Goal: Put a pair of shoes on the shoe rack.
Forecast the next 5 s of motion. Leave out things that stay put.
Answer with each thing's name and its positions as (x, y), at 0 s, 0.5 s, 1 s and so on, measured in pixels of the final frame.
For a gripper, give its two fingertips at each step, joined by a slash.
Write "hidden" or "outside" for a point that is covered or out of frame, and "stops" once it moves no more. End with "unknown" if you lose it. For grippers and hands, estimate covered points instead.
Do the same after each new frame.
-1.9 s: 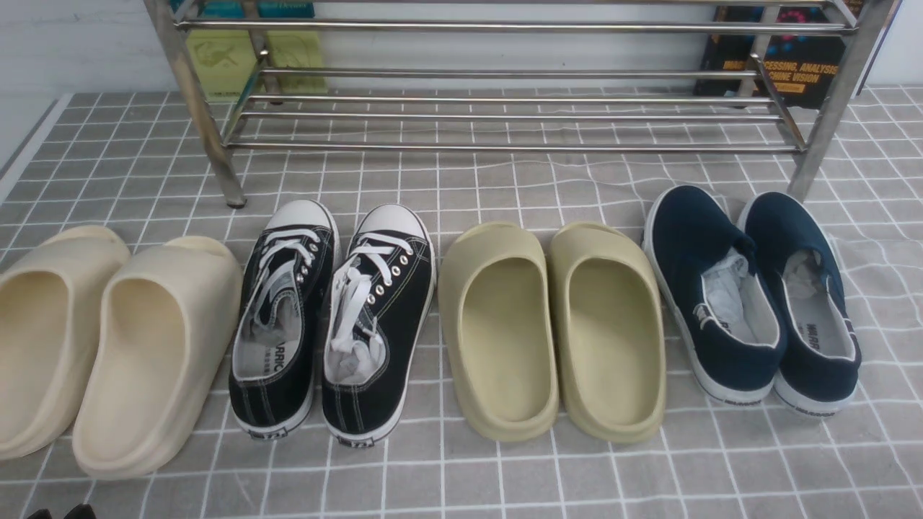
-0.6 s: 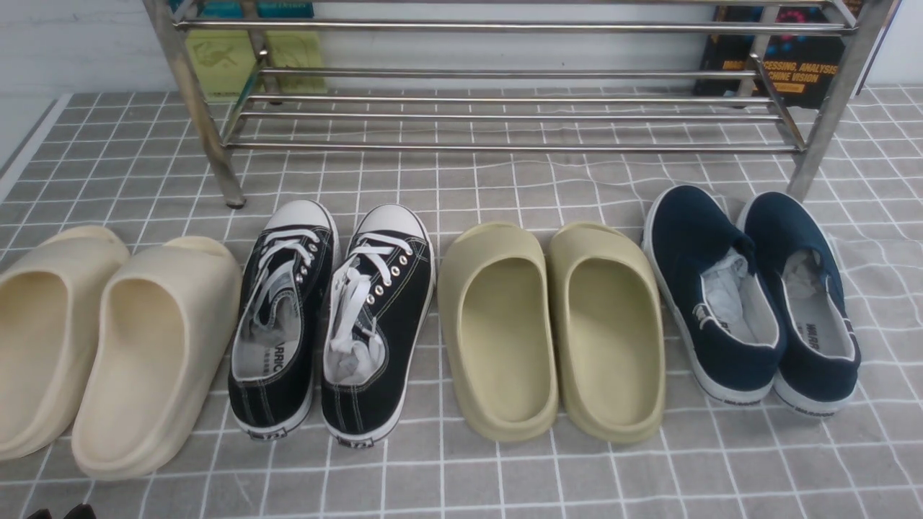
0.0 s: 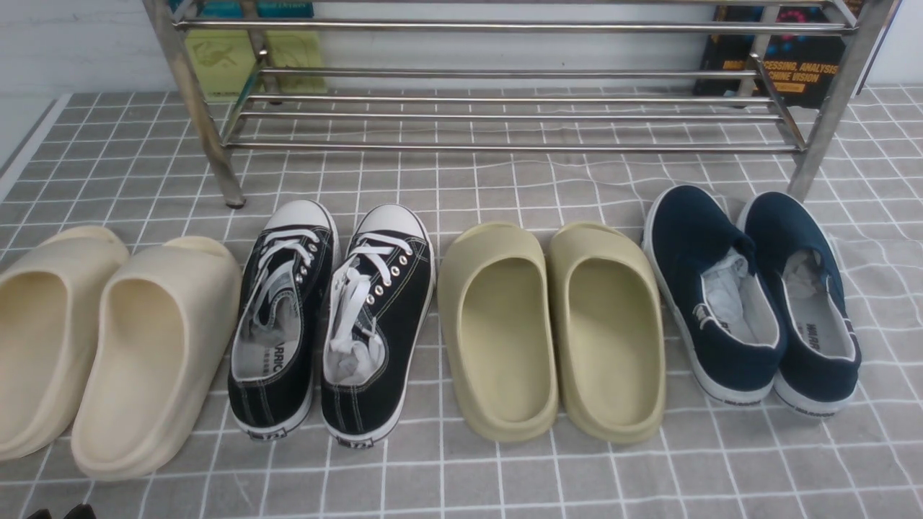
navy slip-on shoe: (715, 293) (715, 293) (715, 293) (715, 293) (715, 293) (715, 293) (724, 251) (714, 158) (671, 110) (657, 109) (656, 110)
robot's right gripper: outside outside outside (748, 310)/(789, 296) (708, 320)/(717, 317) (684, 317)/(722, 309) (707, 305)/(712, 304) (672, 162)/(676, 161) (638, 125)/(643, 124) (629, 74)/(688, 60) (812, 239)/(887, 230)

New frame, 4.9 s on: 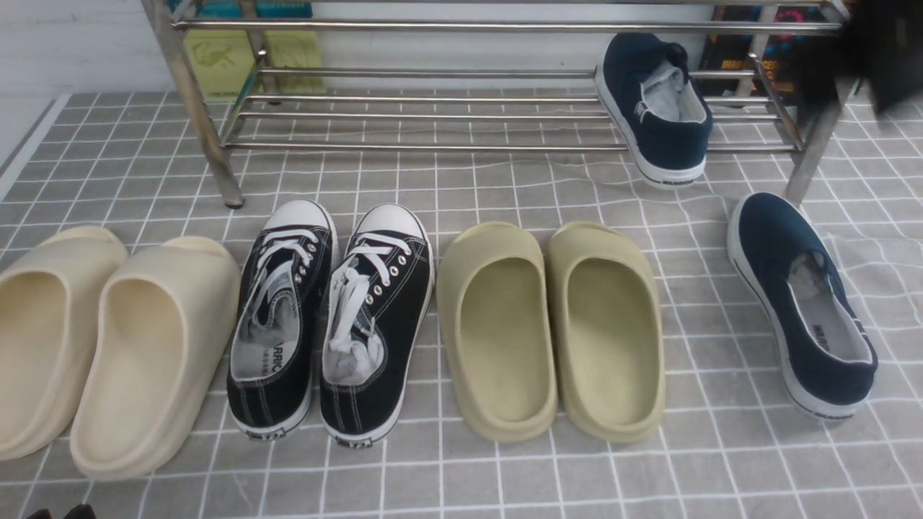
navy slip-on shoe: (802, 304) (799, 304) (818, 275) (860, 211) (834, 146) (757, 97) (767, 79) (762, 91) (747, 102) (745, 106) (744, 110)
robot's right gripper: (801, 153)/(878, 142) (774, 330)/(825, 328) (798, 269)/(831, 266) (835, 174)/(841, 174) (820, 114)/(826, 113) (739, 90)/(744, 87) (757, 53)/(762, 50) (741, 86)/(746, 85) (727, 85)/(756, 78) (742, 93)/(748, 91) (717, 96)/(736, 90)

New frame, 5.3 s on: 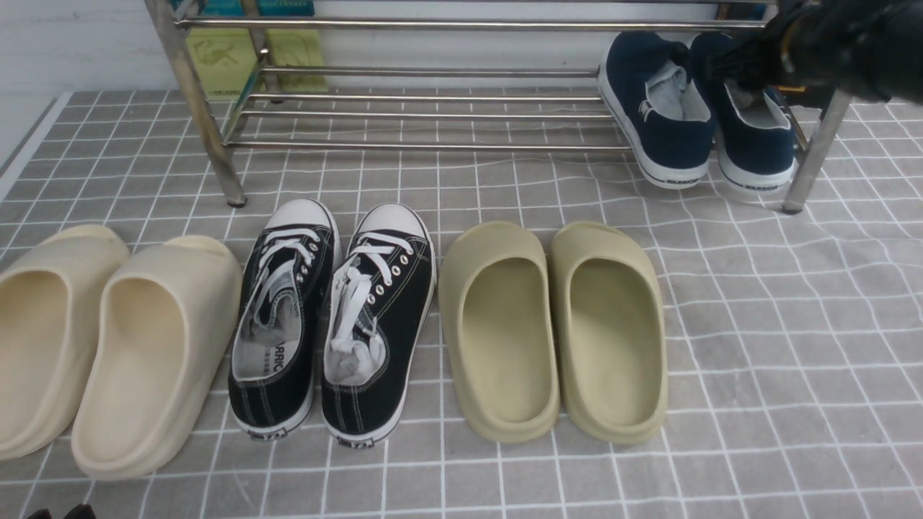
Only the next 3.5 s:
robot's right gripper: (746, 59)/(798, 49) (814, 45)/(823, 43) outside (909, 447)/(910, 447) outside outside stops

